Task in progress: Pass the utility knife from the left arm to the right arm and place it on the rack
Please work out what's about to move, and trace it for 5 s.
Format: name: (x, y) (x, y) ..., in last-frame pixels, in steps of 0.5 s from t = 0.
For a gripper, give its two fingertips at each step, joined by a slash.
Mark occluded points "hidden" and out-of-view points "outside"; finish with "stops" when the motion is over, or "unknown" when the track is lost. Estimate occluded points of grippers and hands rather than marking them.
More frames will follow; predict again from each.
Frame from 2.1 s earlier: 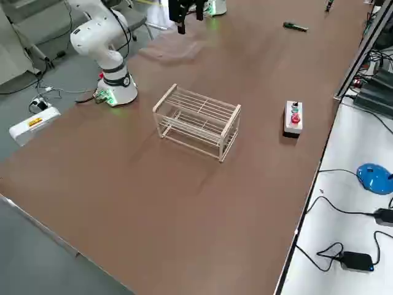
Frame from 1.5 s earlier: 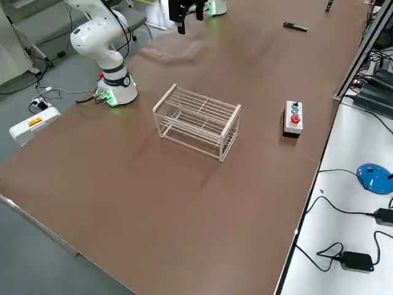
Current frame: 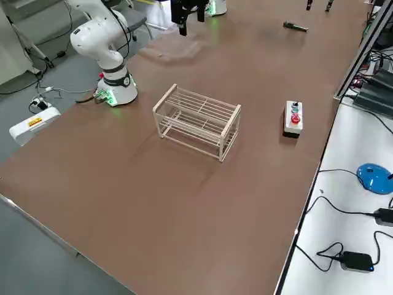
green utility knife: (295, 27) (295, 27) (295, 27) (295, 27) (296, 26) (298, 26) (299, 22) (298, 18) (290, 14) (280, 10) (269, 6)
left gripper: (184, 35)/(201, 22) (184, 35)/(202, 22) (186, 35)/(203, 22) (189, 34)/(205, 20) (191, 33)/(206, 19) (192, 32)/(207, 19) (196, 32)/(207, 18) (206, 28)/(212, 15) (237, 13)/(240, 6) (255, 4)/(256, 0) outside
right gripper: (308, 10)/(310, 1) (304, 23)/(307, 14) (302, 30)/(305, 22) (302, 30)/(304, 25) (303, 29)/(305, 25) (305, 28)/(307, 24) (307, 25)/(308, 21) (306, 20)/(307, 16) (297, 16)/(296, 12) (287, 12)/(285, 8) (276, 8)/(274, 4)

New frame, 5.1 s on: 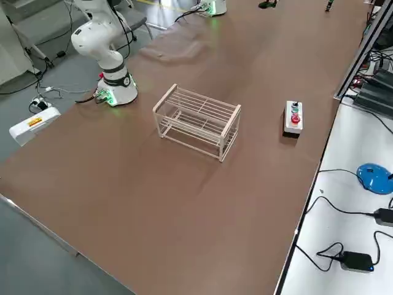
green utility knife: (267, 5) hidden hidden hidden hidden hidden hidden hidden hidden hidden (254, 20)

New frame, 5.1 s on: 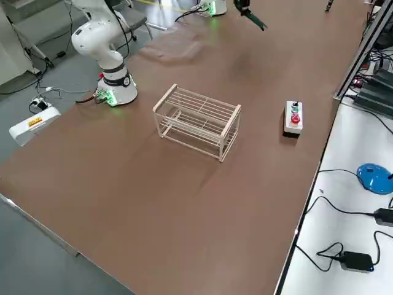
green utility knife: (254, 20) (237, 48) (219, 76) (211, 91) (209, 96) (208, 102) (206, 104) (205, 106) (203, 105) (201, 103) (200, 102)
left gripper: (244, 15)/(248, 12) (226, 43)/(230, 40) (208, 72)/(212, 69) (200, 87)/(204, 84) (198, 93)/(202, 90) (196, 100)/(200, 96) (194, 102)/(198, 98) (193, 104)/(196, 99) (192, 103)/(196, 95) (191, 101)/(196, 87) (185, 84)/(194, 68)

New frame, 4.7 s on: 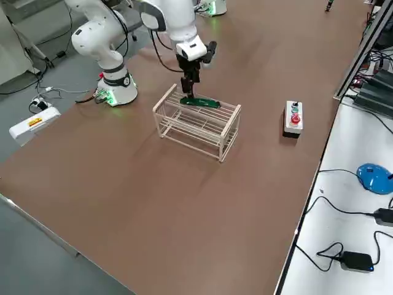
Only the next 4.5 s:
left gripper: (190, 100)/(196, 84) (182, 73)/(193, 57) (174, 46)/(189, 30) (169, 43)/(185, 27) (167, 42)/(183, 26) (166, 41)/(182, 26) (165, 41)/(181, 25) (167, 38)/(183, 23) (170, 33)/(185, 19) (191, 34)/(205, 20)

